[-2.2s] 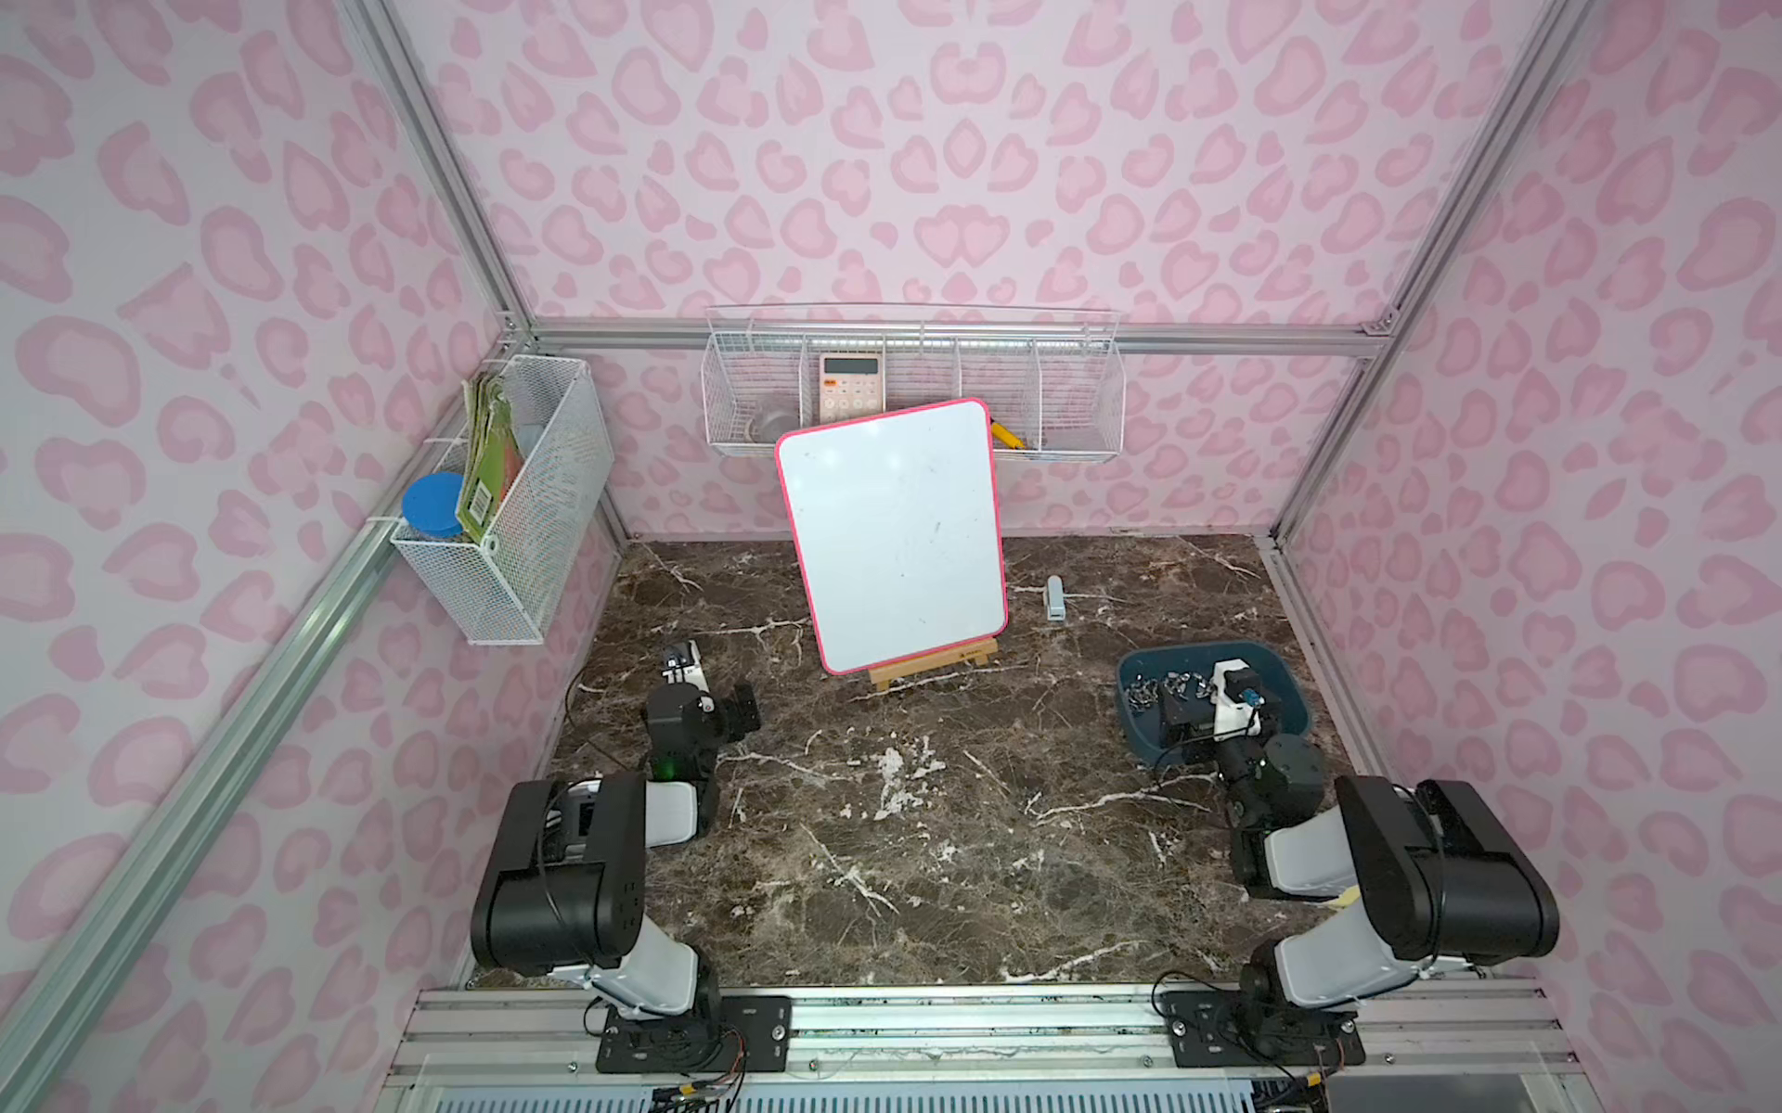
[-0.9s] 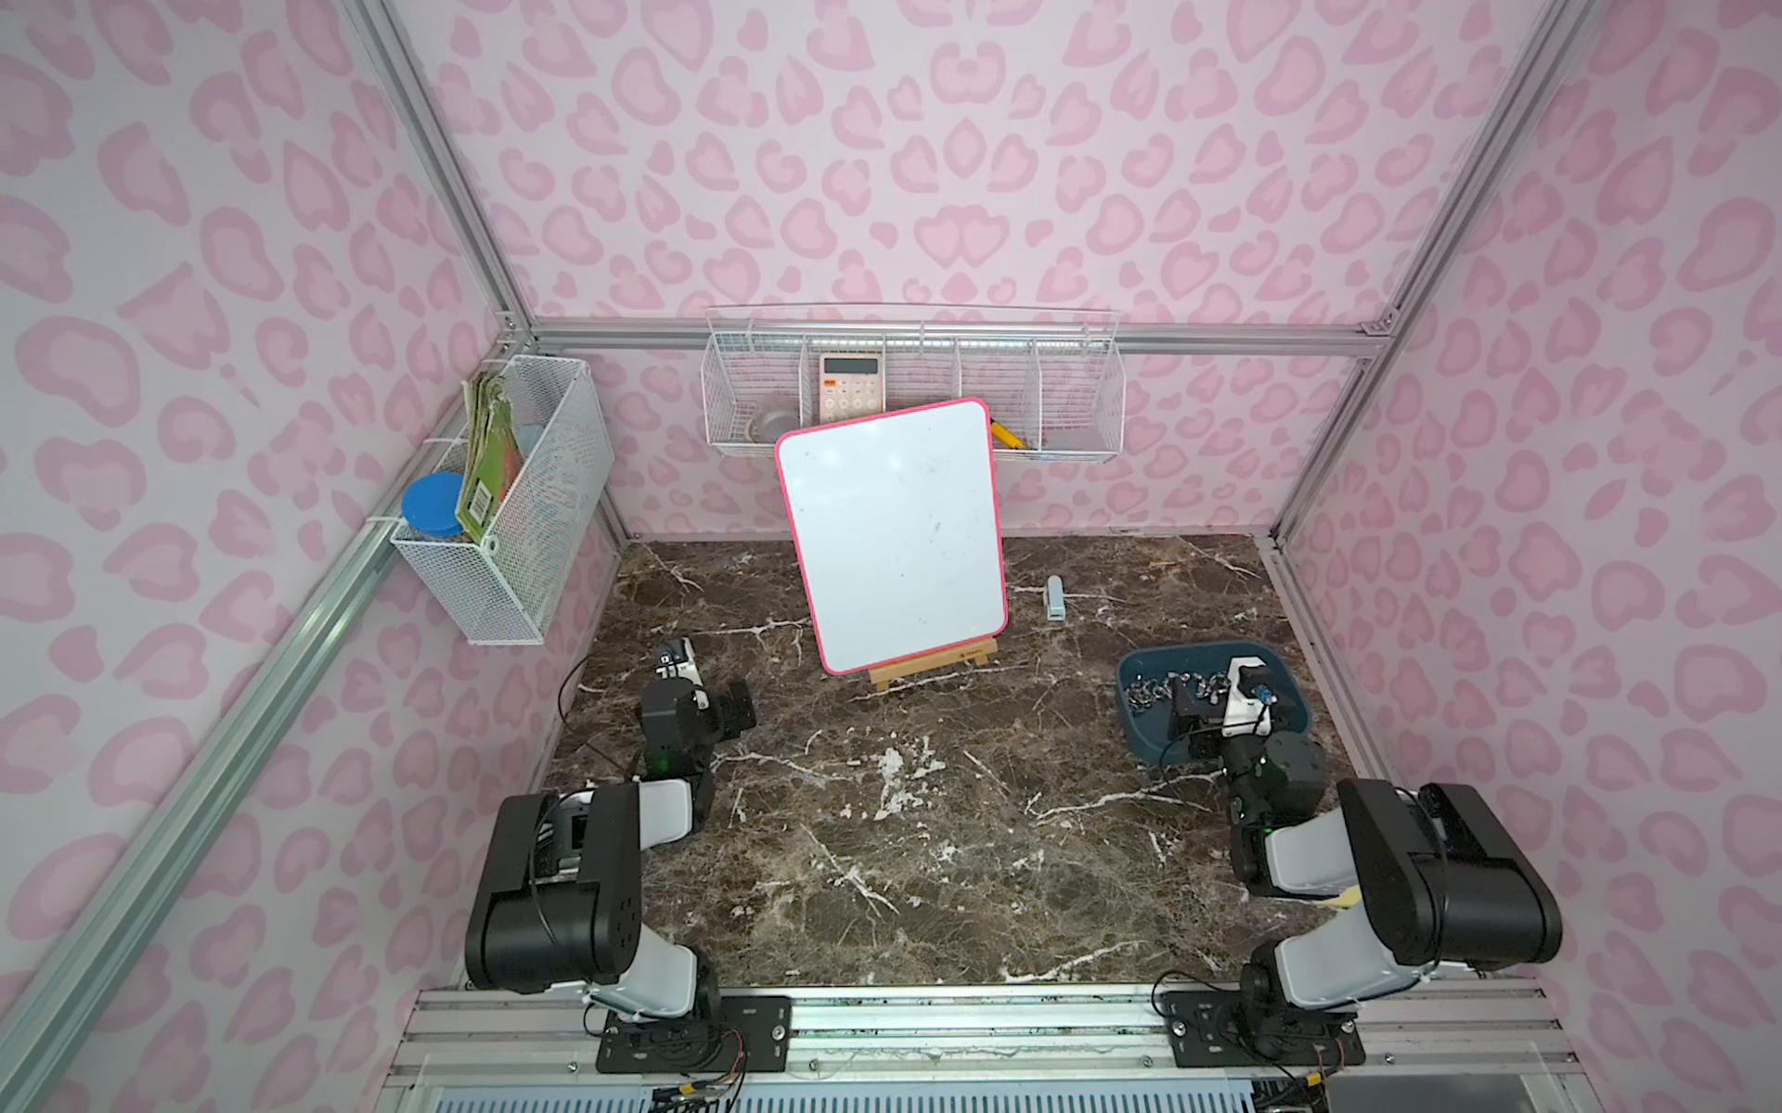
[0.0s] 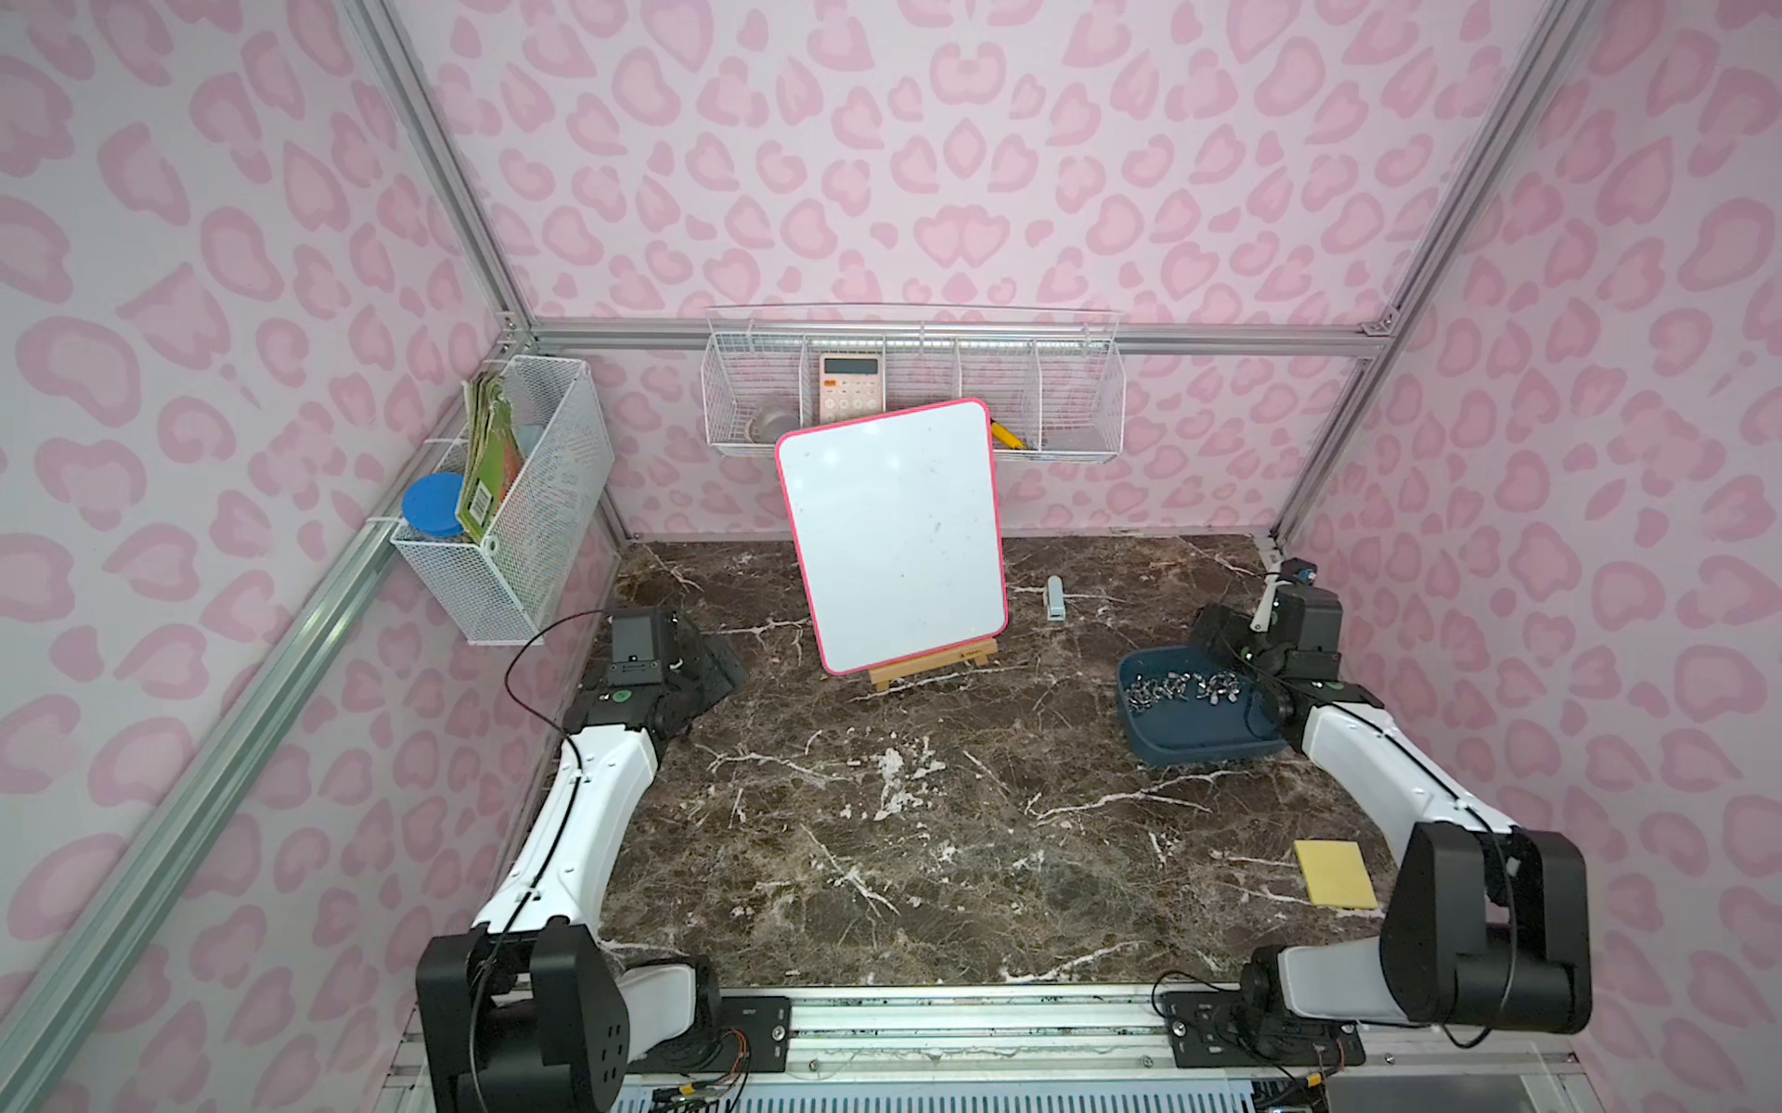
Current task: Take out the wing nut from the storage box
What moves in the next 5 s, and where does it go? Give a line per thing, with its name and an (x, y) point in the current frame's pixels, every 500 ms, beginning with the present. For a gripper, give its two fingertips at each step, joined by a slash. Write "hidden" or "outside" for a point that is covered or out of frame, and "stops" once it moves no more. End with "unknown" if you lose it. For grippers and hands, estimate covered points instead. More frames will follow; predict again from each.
teal storage box: (1214, 704) (1211, 704) (1172, 723) (1061, 740) (1028, 744) (995, 748) stops
metal wing nut: (1144, 698) hidden hidden hidden hidden hidden hidden (938, 743) (938, 743) (938, 743) hidden
robot's left gripper: (678, 703)/(734, 660) (712, 704)/(768, 665) (711, 712)/(769, 673) (697, 727)/(758, 686) (686, 746)/(750, 704) (684, 755)/(748, 711) (685, 757)/(749, 712) (693, 756)/(756, 710) (747, 753)/(810, 717) stops
robot's right gripper: (1199, 612)/(1264, 636) (1102, 694)/(1160, 702) (1024, 723)/(1079, 722) (922, 747)/(965, 736) (883, 763)/(900, 755) (885, 778)/(898, 769) (900, 793)/(921, 775) (914, 735)/(951, 718) (953, 735)/(972, 729) (936, 732)/(952, 725) (936, 735)/(950, 730)

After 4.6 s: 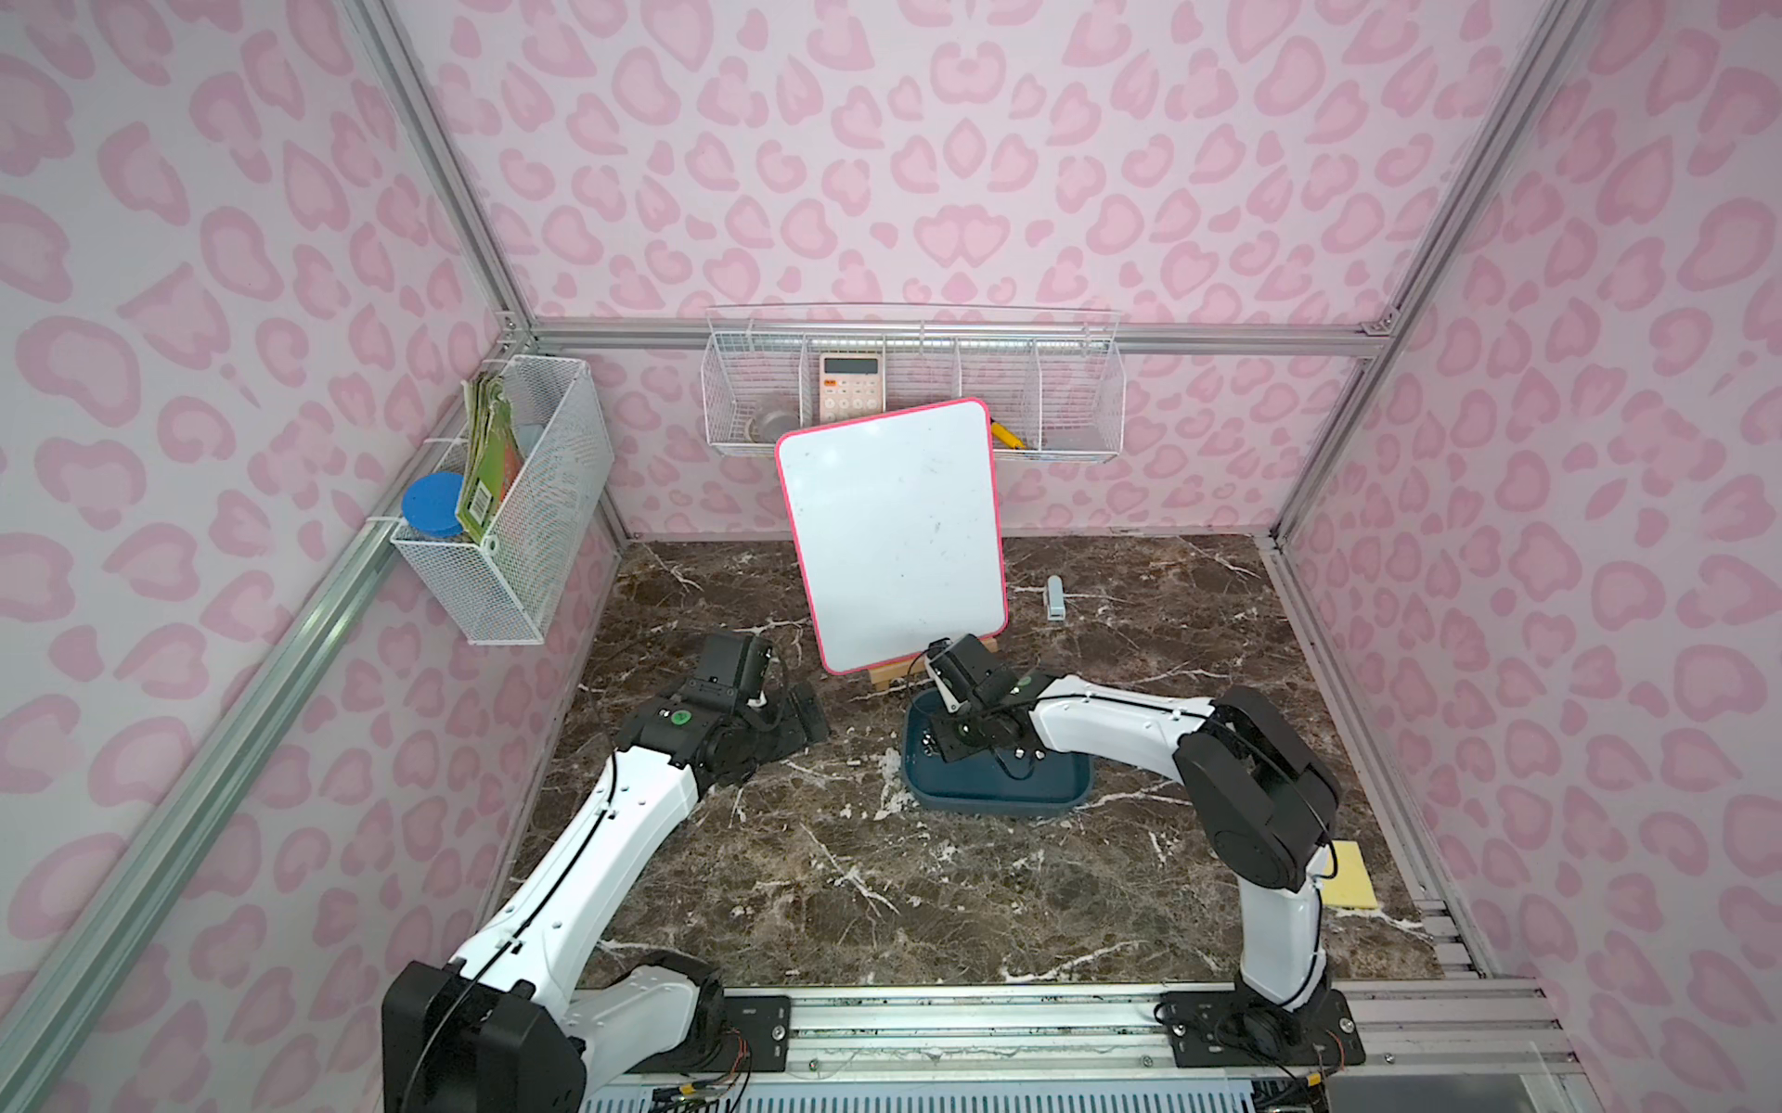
metal wing nut: (938, 743) hidden hidden hidden hidden hidden hidden (1039, 863) stops
robot's left gripper: (756, 750)/(822, 717) (757, 751)/(822, 718) (760, 749)/(825, 716) (781, 728)/(844, 699) (800, 718)/(862, 691) (802, 718)/(866, 693) (827, 723)/(888, 705) (893, 729)/(933, 719) (928, 730)/(960, 722) stops
robot's right gripper: (938, 735)/(954, 729) (939, 734)/(948, 730) (951, 724)/(954, 723) (975, 785)/(978, 784) (1042, 869)/(1044, 868) (1036, 873)/(1056, 870) (1031, 805)/(1089, 805) (1065, 755)/(1135, 756) (1071, 743)/(1138, 741) stops

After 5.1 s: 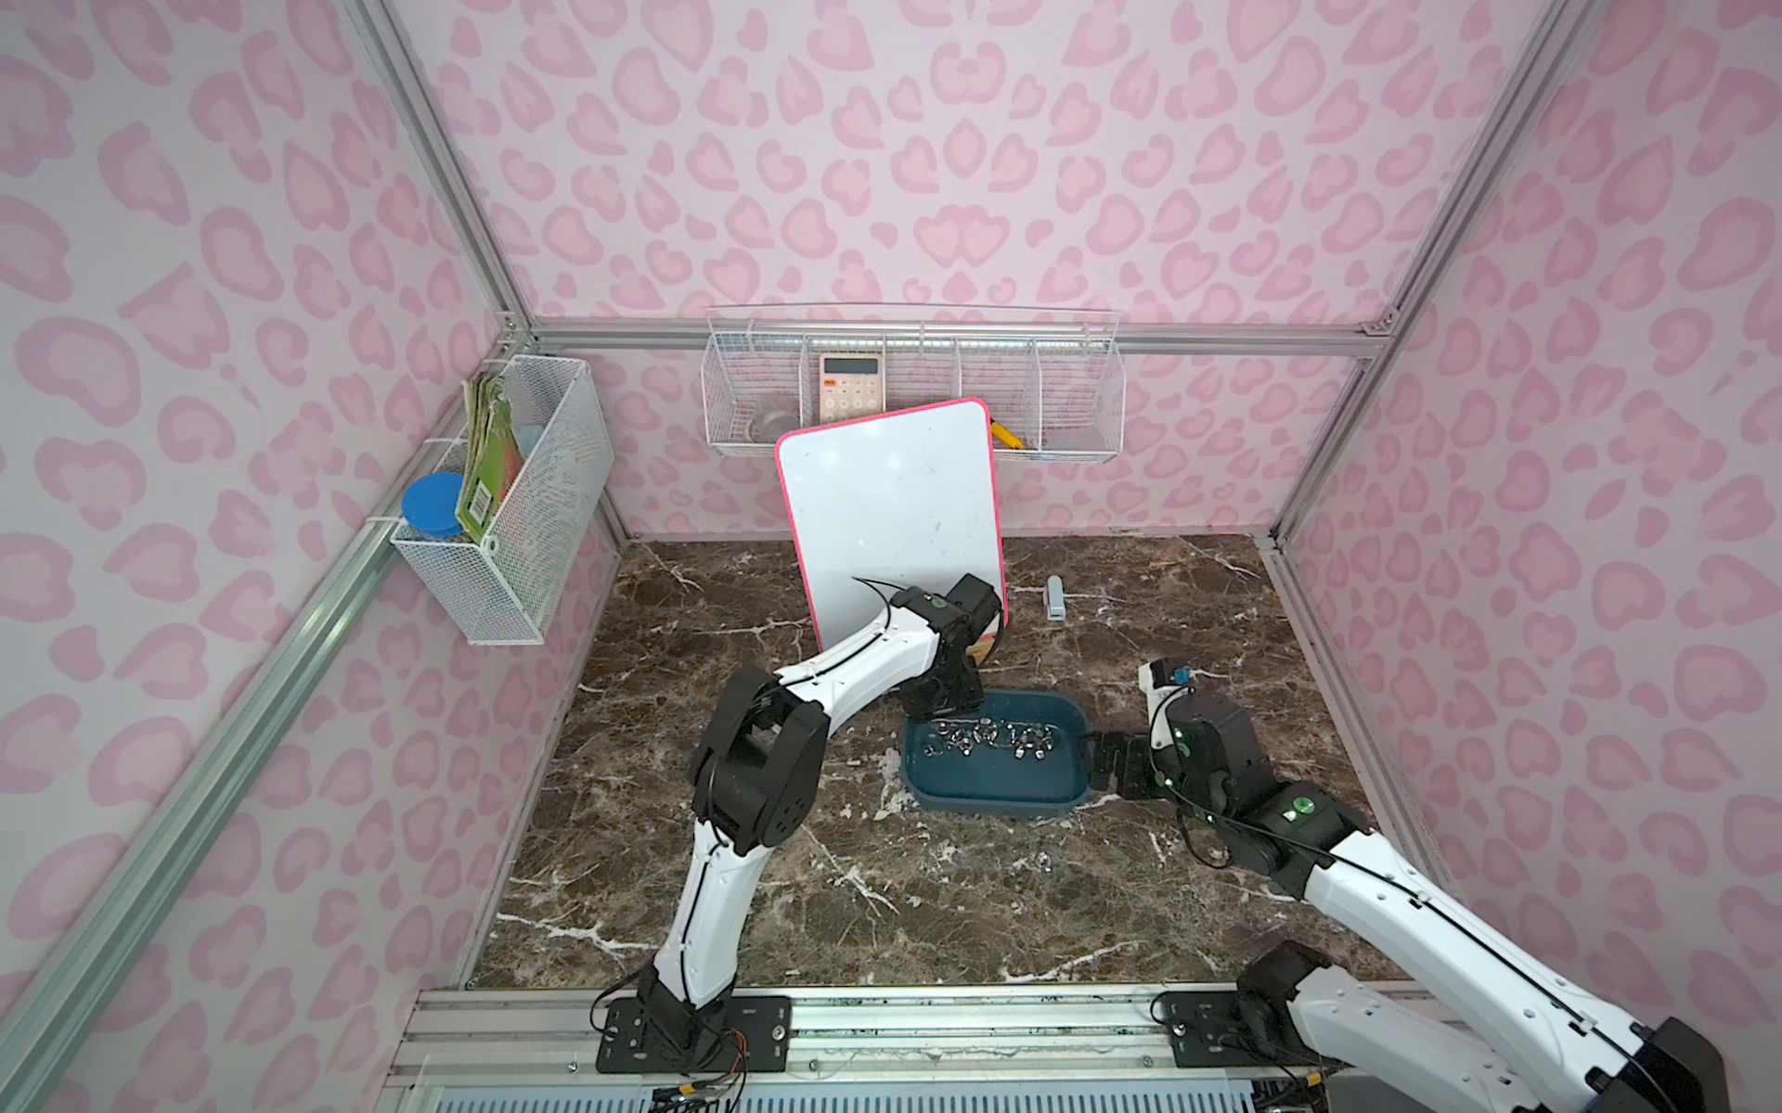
robot's left gripper: (930, 718)/(961, 712) (933, 724)/(964, 719) (943, 730)/(974, 724) (931, 725)/(962, 723) (945, 730)/(971, 730) (937, 724)/(955, 725) (938, 728)/(950, 728) (945, 717)/(949, 717) (958, 741)/(963, 741) (985, 815)/(989, 815) (1007, 848)/(1011, 848)
robot's right gripper: (1080, 739)/(1148, 739) (1083, 739)/(1150, 740) (1080, 742)/(1147, 742) (1080, 742)/(1147, 742) (1078, 742)/(1145, 742) (1079, 741)/(1145, 741) (1078, 741)/(1144, 741) (1071, 740)/(1136, 740) (1054, 741)/(1115, 737) (1073, 777)/(1132, 776) (1084, 790)/(1142, 792)

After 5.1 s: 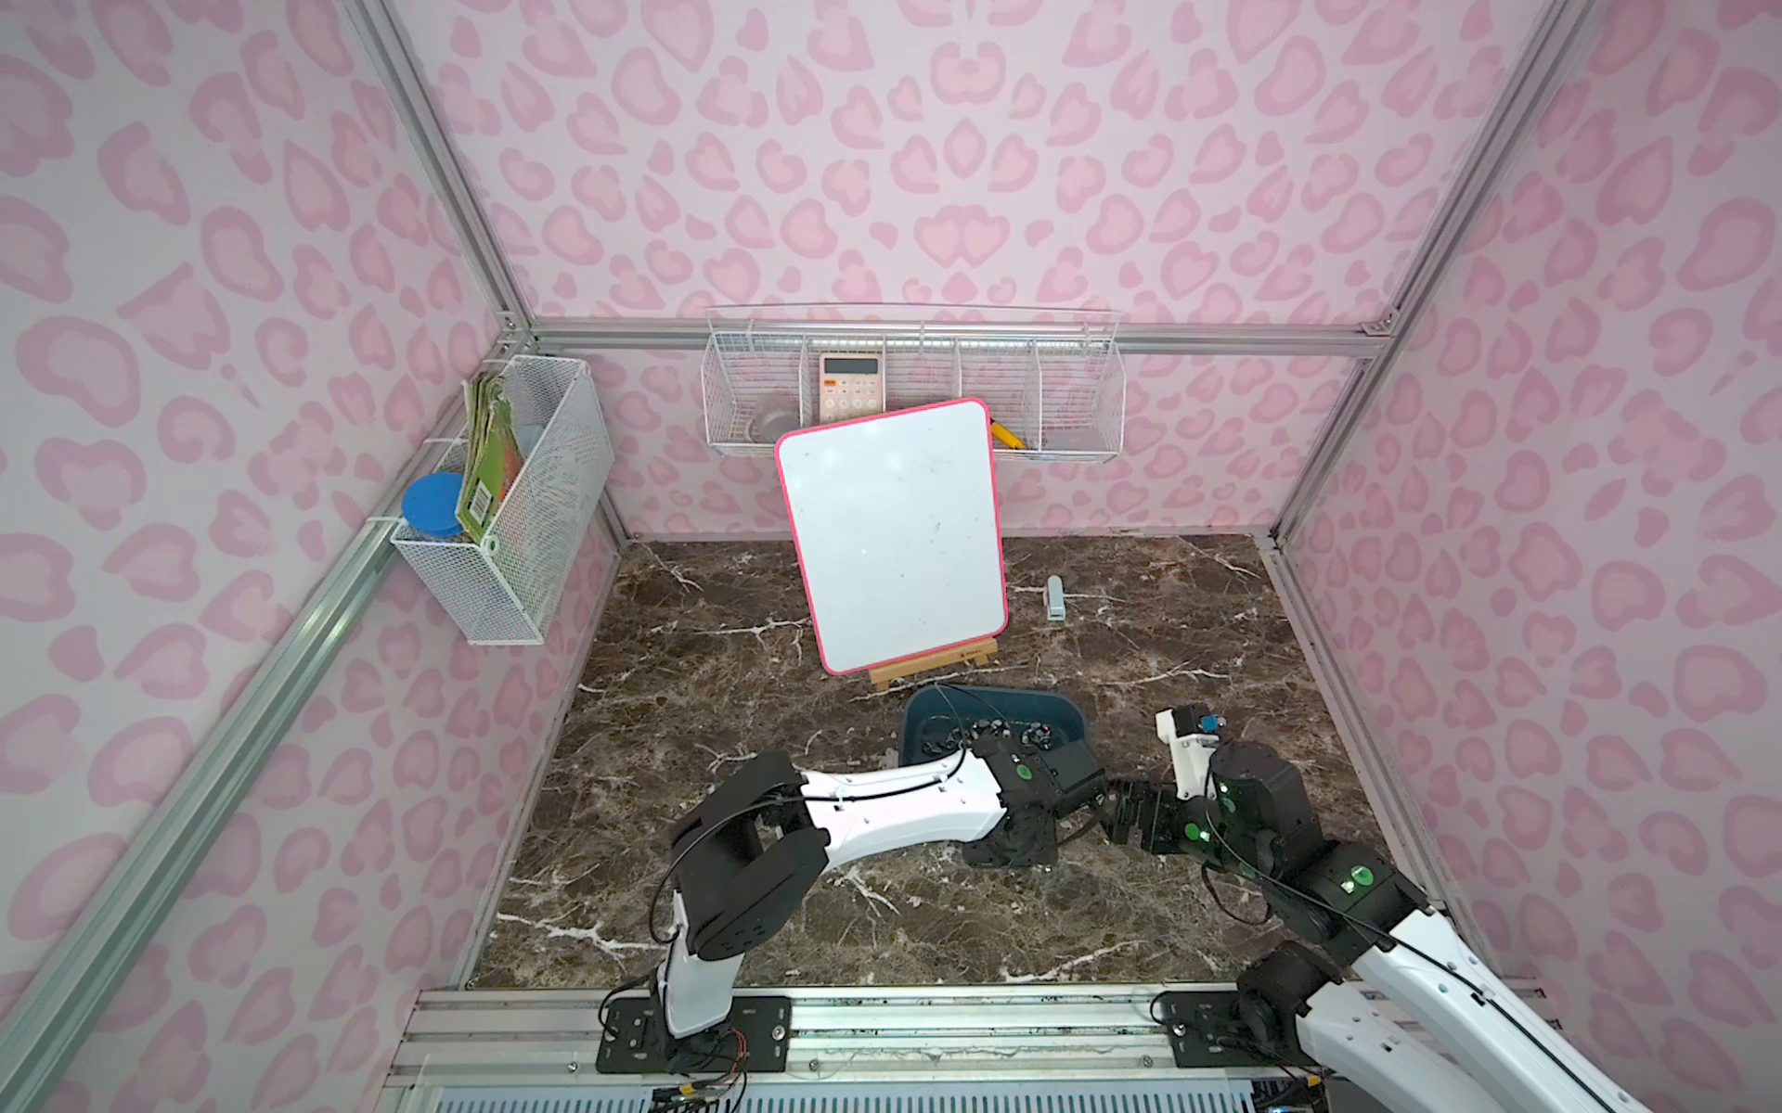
robot's left gripper: (1007, 851)/(1012, 851) (1008, 870)/(1013, 870) (993, 846)/(1022, 846) (936, 756)/(980, 749) (918, 726)/(960, 720) (926, 739)/(955, 736) (949, 748)/(974, 745) (963, 751)/(977, 750) (970, 744)/(973, 744) (975, 777)/(979, 777) (974, 847)/(978, 847)
robot's right gripper: (1084, 791)/(1142, 792) (1084, 793)/(1142, 797) (1086, 782)/(1145, 787) (1060, 771)/(1120, 772) (1038, 744)/(1101, 741) (1037, 727)/(1101, 725) (1042, 721)/(1106, 720) (1042, 721)/(1105, 720) (1046, 728)/(1108, 728) (1029, 768)/(1085, 760) (1039, 803)/(1093, 795)

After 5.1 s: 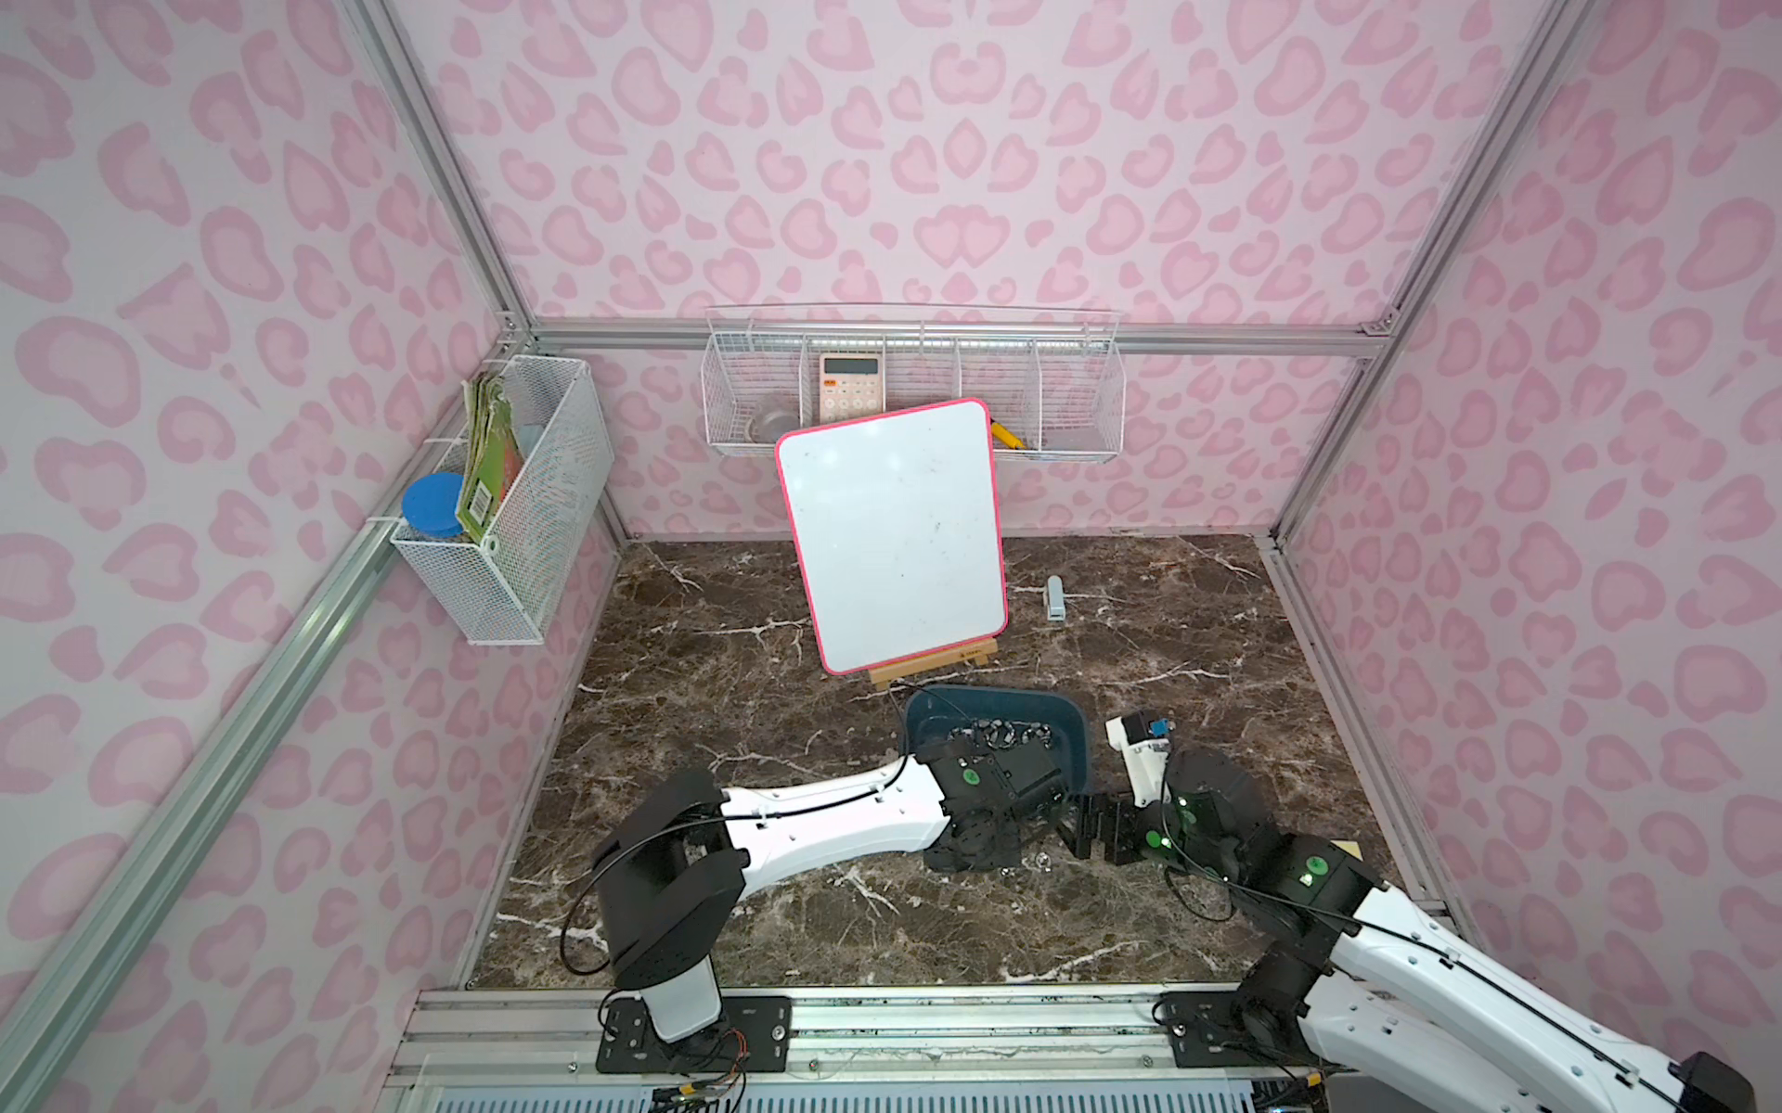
robot's left gripper: (977, 853)/(981, 853) (981, 874)/(985, 874) (979, 874)/(993, 873) (956, 823)/(995, 819) (887, 764)/(960, 746) (871, 730)/(943, 718) (862, 706)/(930, 693) (868, 700)/(935, 686) (866, 707)/(933, 693) stops
robot's right gripper: (1041, 807)/(1095, 799) (1054, 816)/(1109, 812) (1055, 818)/(1111, 814) (1046, 805)/(1104, 801) (1017, 776)/(1081, 769) (986, 739)/(1050, 730) (995, 730)/(1059, 725) (999, 738)/(1053, 730) (1021, 749)/(1044, 738) stops

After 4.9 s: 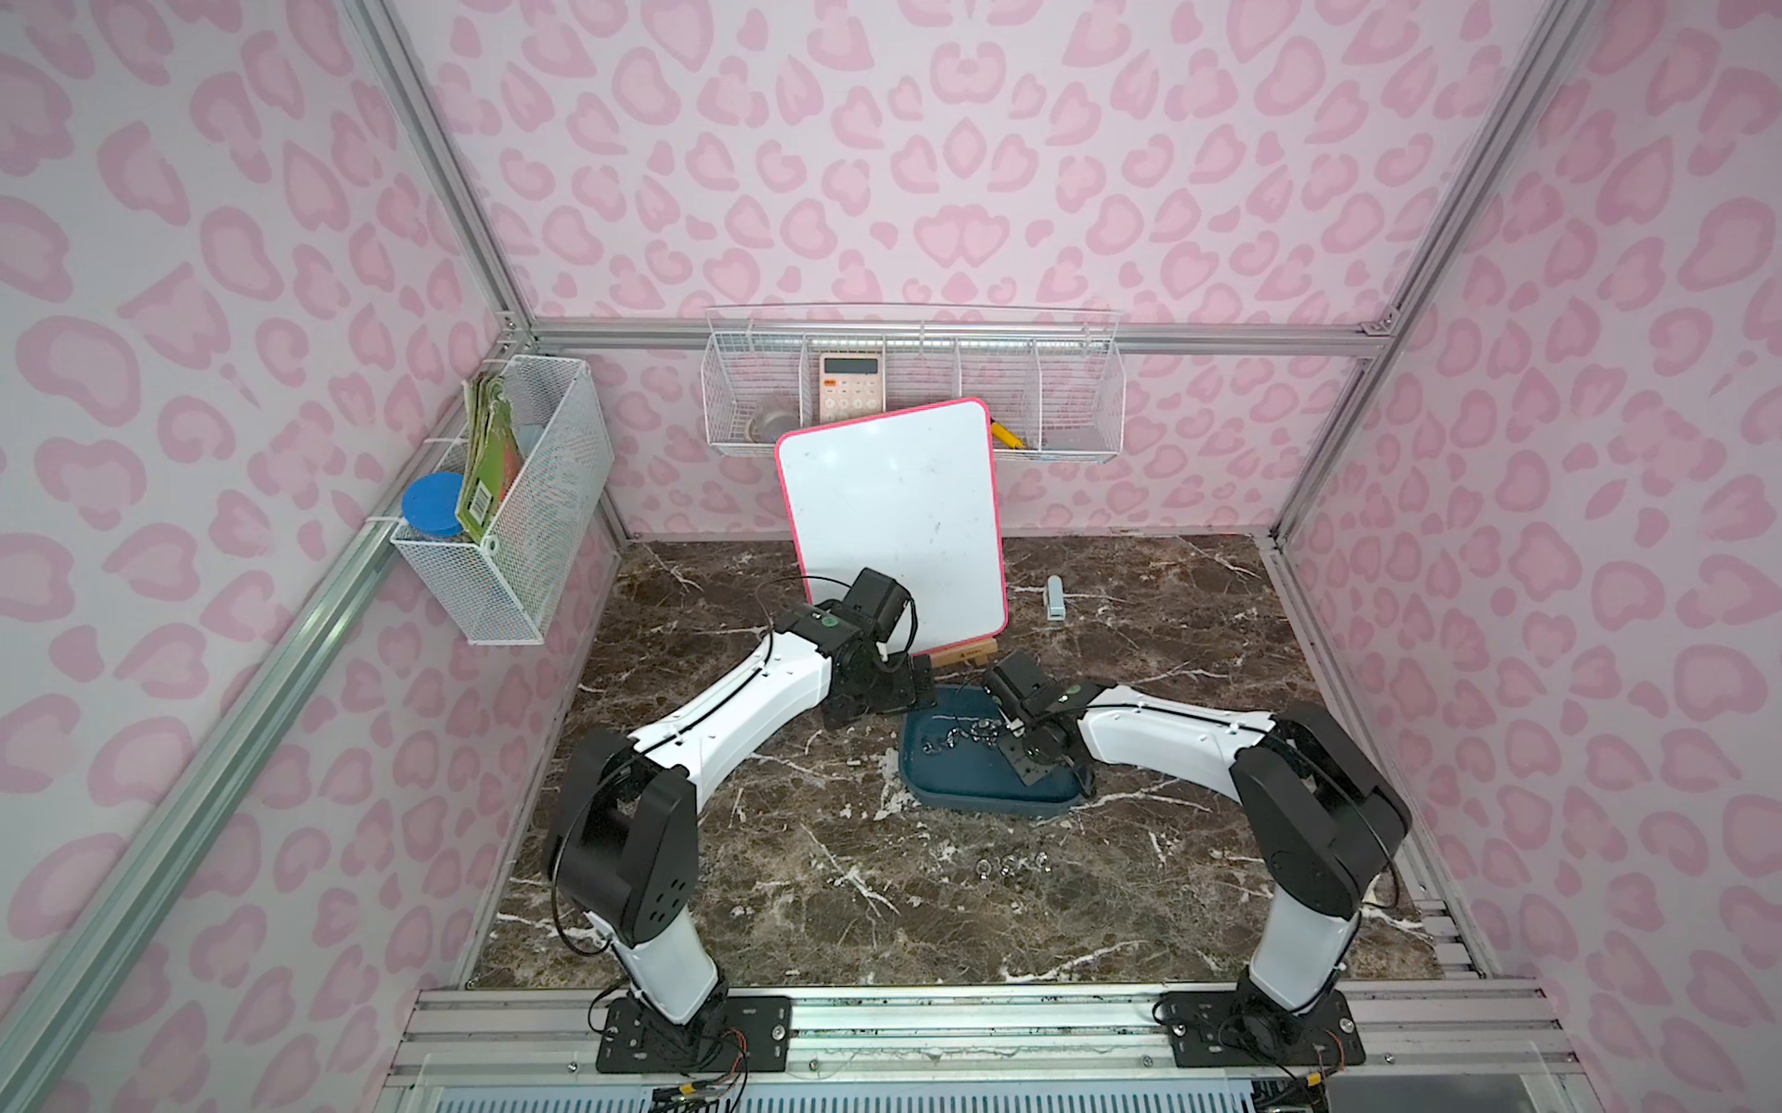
robot's left gripper: (862, 714)/(928, 699) (859, 716)/(927, 700) (851, 724)/(918, 706) (855, 751)/(914, 730) (895, 769)/(930, 753) (926, 760)/(948, 750) (949, 752)/(951, 751) (931, 783)/(934, 781) (958, 842)/(962, 842) (948, 862)/(961, 862) (929, 816)/(980, 814)
robot's right gripper: (1026, 754)/(1044, 742) (1022, 752)/(1031, 746) (1016, 744)/(1020, 741) (988, 742)/(992, 739) (962, 755)/(966, 753) (958, 764)/(961, 762) (956, 764)/(959, 762) (988, 760)/(1025, 747) (1022, 759)/(1077, 751) stops

